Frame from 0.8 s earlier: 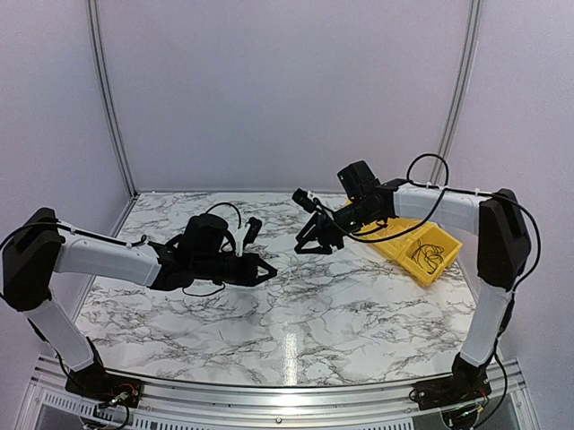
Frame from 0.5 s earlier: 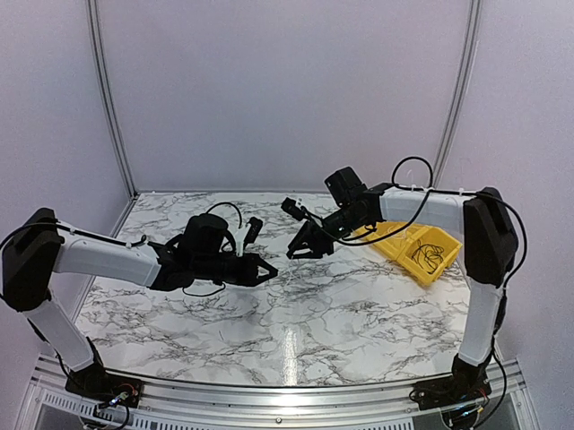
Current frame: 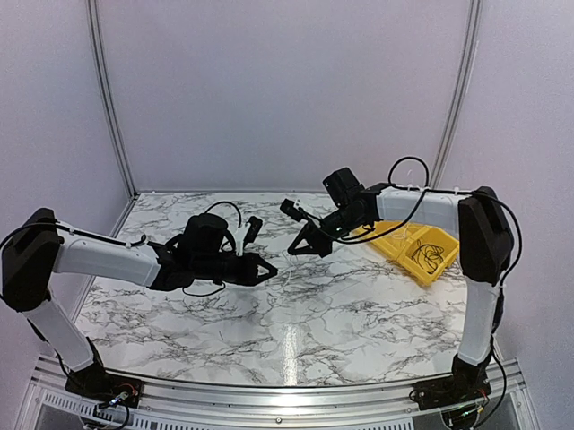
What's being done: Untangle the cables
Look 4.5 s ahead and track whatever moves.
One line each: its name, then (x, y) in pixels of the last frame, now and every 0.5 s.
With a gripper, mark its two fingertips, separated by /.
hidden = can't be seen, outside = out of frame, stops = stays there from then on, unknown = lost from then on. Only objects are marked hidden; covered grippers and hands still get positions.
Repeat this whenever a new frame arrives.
thin white cable: (286, 269) (279, 233) (311, 179) (375, 164) (399, 186) (403, 209) (402, 226) (397, 232) stops
robot's left gripper: (276, 272)/(276, 272) (267, 264)/(267, 264) (278, 245)/(281, 244) (256, 277)/(261, 275) (248, 281)/(253, 279) (246, 281)/(251, 279) (245, 283)/(250, 281) (246, 283)/(251, 281) (244, 262)/(252, 261) (222, 205)/(243, 205)
robot's right gripper: (290, 252)/(290, 252) (289, 214)/(289, 214) (328, 148)/(328, 148) (375, 111)/(375, 111) (399, 148)/(399, 148) (411, 184)/(411, 184) (414, 205)/(414, 205) (404, 221)/(406, 220) (408, 195)/(421, 189) (401, 187)/(419, 179)

